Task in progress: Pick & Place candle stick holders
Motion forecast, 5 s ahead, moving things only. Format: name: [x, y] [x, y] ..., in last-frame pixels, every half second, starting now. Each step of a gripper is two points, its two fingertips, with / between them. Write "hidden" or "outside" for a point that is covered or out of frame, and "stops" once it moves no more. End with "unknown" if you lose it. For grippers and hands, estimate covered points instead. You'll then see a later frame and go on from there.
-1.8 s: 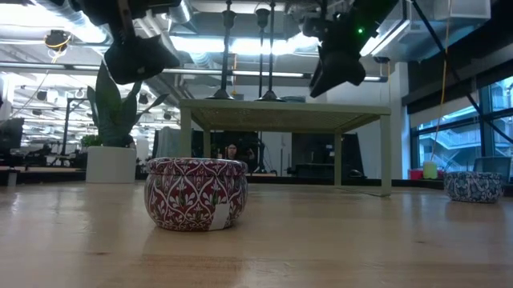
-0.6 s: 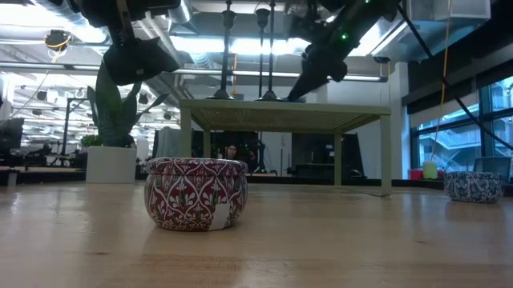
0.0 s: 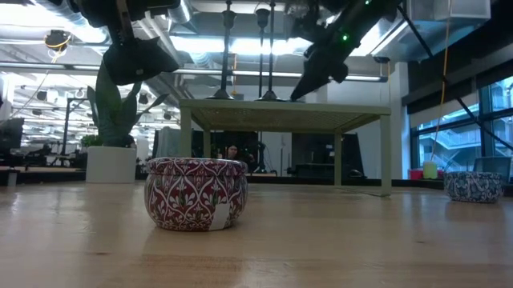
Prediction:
robot's left gripper: [174, 67]/[165, 4] [176, 67]/[165, 5] [178, 65]/[162, 6] [164, 58]/outside [162, 64]/outside [159, 63]/outside [160, 63]/outside [160, 63]/outside [157, 66]/[134, 3] [152, 78]/[128, 21] [152, 78]/[129, 21]
robot's right gripper: [292, 98]/[292, 98] [318, 33]/[317, 34] outside/[333, 7] [464, 53]/[454, 59] [466, 45]/[451, 53] [474, 89]/[461, 94] [479, 99]/[457, 106] [460, 97]/[445, 104] [458, 95]/[442, 102] [461, 96]/[439, 101] [445, 91]/[427, 95]

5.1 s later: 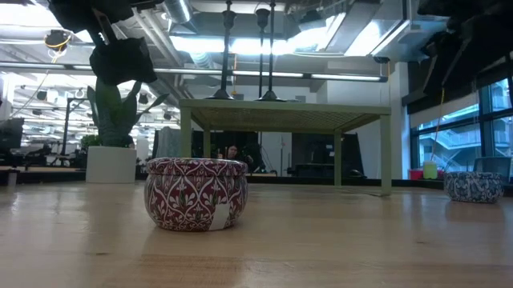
robot's right gripper: [444, 89]/[425, 94] [460, 85]/[433, 97] [453, 69]/[425, 88] [424, 46]/[403, 70] [494, 105]/[477, 115] [481, 158]/[473, 157] [448, 155]/[449, 155] [442, 155]/[450, 156] [457, 175]/[465, 176] [454, 157]/[456, 161] [462, 159]/[453, 160]

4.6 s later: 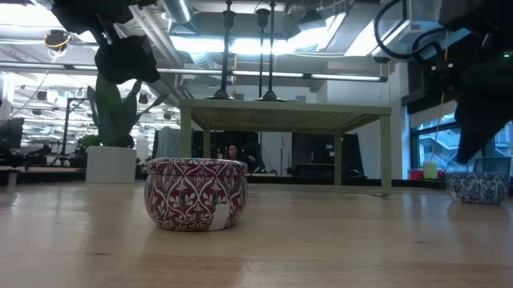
blue and white patterned candle tin: [477, 188] [475, 188] [473, 188] [473, 188] [477, 188] [481, 188] [419, 94] [350, 73] [309, 88] [311, 94] [310, 94]
robot's right gripper: [460, 159]/[458, 162] [464, 164]/[455, 163] [475, 175]/[467, 171] [467, 181]/[464, 176] [480, 191]/[474, 185] [479, 190]/[473, 187] [419, 91]/[413, 110] [326, 51]/[333, 63] [298, 87]/[310, 92] [302, 96]/[311, 102] [300, 95]/[309, 100]

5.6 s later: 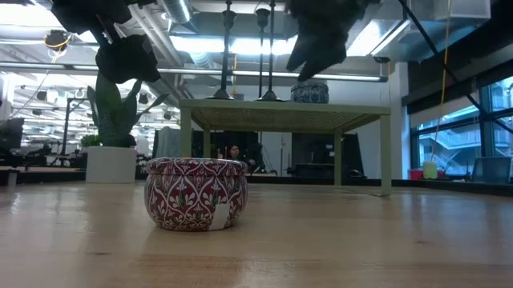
red and white patterned candle tin: [196, 194] [196, 194] [196, 194] [196, 194] [196, 194] [196, 191] [195, 176] [203, 194] [202, 195] [202, 195] [208, 194]
robot's left gripper: [156, 77]/[127, 24] [156, 77]/[128, 24] [167, 79]/[147, 35] [187, 72]/[173, 34] [226, 94]/[182, 53] [227, 131]/[172, 114] [228, 163]/[170, 159] [236, 158]/[182, 154] [235, 160]/[184, 153] [229, 171]/[175, 169] [232, 173]/[182, 169]
robot's right gripper: [289, 70]/[299, 81] [343, 40]/[345, 64] [401, 36]/[385, 81] [417, 51]/[392, 99] [377, 63]/[366, 95] [374, 58]/[364, 93] [373, 58]/[363, 93] [373, 58]/[363, 93] [373, 58]/[363, 93] [371, 59]/[362, 92] [353, 62]/[353, 89]

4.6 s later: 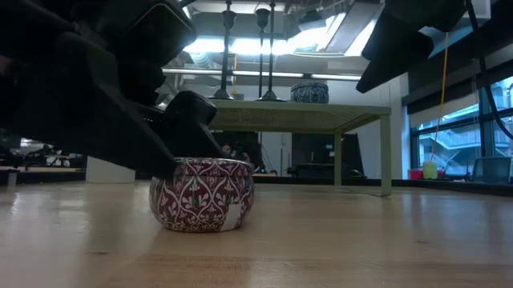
red and white patterned candle tin: [202, 195] [210, 194] [231, 175] [273, 131] [315, 86] [324, 75] [327, 66] [329, 59] [330, 59] [331, 62] hidden
robot's left gripper: [228, 172]/[173, 169] [233, 173]/[185, 169] [245, 160]/[210, 152] [317, 72]/[308, 61] [314, 79]/[311, 76] [318, 57]/[323, 60] [320, 44]/[327, 49] [319, 44]/[330, 48] [319, 43]/[331, 46] [302, 36]/[319, 43] [241, 12]/[265, 27]
robot's right gripper: [365, 60]/[359, 91] [353, 61]/[352, 88] [336, 54]/[349, 86] [336, 70]/[360, 114] outside/[364, 33] [338, 17]/[348, 72] [322, 36]/[335, 85] [320, 37]/[331, 83] [322, 45]/[330, 80] [325, 48]/[333, 80] outside/[349, 18]

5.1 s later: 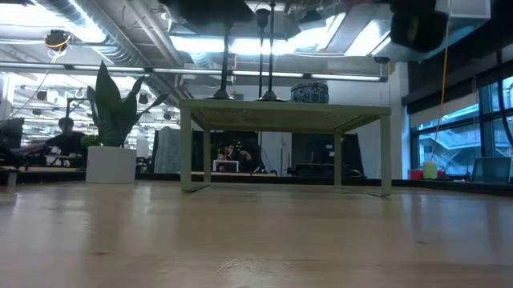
red and white patterned candle tin: hidden [360, 78] [355, 90] [348, 91] [349, 90] [347, 91] [344, 94] [342, 97] [340, 103] stops
robot's left gripper: [227, 1]/[251, 15] outside outside outside outside outside outside outside outside outside outside
robot's right gripper: outside/[357, 1] [362, 44]/[371, 62] [347, 85]/[359, 99] [339, 91]/[351, 105] [341, 93]/[351, 107] [339, 94]/[347, 105] [338, 96]/[345, 105] [336, 96]/[346, 109] [338, 103]/[350, 115] [344, 101]/[353, 115] [344, 98]/[351, 112]

